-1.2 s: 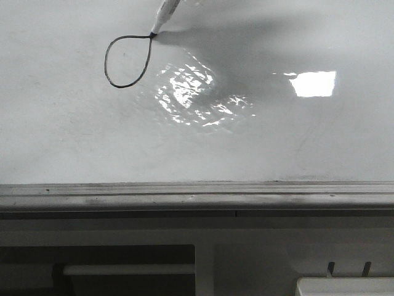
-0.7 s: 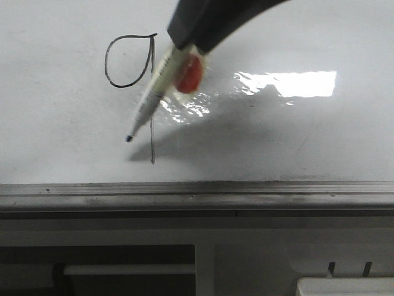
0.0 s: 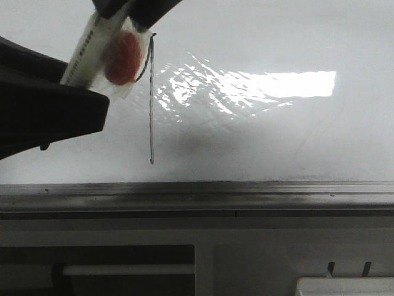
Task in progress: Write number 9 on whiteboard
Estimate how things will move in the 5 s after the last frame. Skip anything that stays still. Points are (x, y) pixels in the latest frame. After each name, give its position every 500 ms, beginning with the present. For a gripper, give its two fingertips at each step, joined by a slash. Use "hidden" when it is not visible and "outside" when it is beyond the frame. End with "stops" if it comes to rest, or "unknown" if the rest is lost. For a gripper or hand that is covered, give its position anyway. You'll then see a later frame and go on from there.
white marker with taped red magnet: (88, 65) (92, 69) (77, 77) (59, 85) (42, 92) stops
left gripper: (106, 113)/(79, 77) (106, 103)/(83, 74) (91, 106)/(66, 72) (75, 110)/(46, 69) (58, 114)/(26, 67) (67, 104)/(24, 58) outside outside outside outside outside
right gripper: (105, 15)/(142, 27) (109, 18)/(147, 31) (97, 16)/(155, 36) (84, 12)/(164, 42) (71, 9)/(172, 47) (72, 13)/(173, 49) outside outside outside outside outside

